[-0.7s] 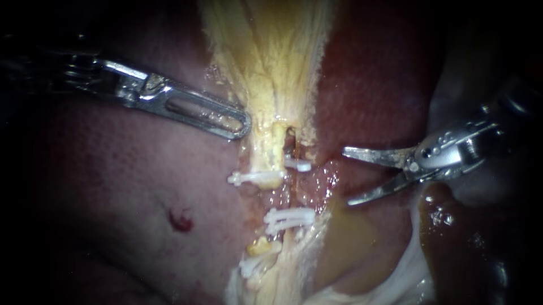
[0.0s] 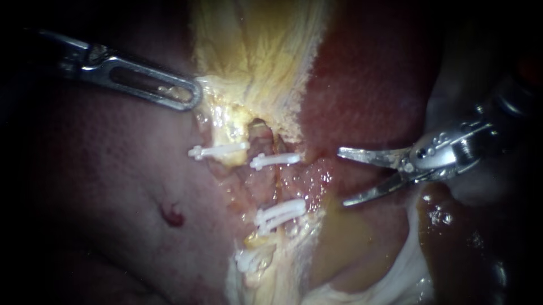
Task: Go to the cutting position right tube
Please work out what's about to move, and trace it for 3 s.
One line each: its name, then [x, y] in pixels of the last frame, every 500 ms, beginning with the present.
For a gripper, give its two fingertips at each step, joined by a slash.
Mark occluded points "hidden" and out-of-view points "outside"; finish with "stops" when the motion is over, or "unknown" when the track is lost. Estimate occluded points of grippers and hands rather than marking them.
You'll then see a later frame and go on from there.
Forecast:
white surgical clip: [275, 160] [279, 161] [279, 161] [269, 166] [266, 167] [265, 168] [269, 169]
pair of white surgical clips: [280, 215] [282, 216] [283, 217] [275, 223] [271, 225] [267, 226] [274, 228]
right gripper: [338, 152]/[343, 204] [304, 173]/[300, 221] [283, 171]/[276, 212] [246, 179]/[253, 219] [235, 183]/[245, 224] [216, 186]/[226, 226] [216, 188]/[228, 231]

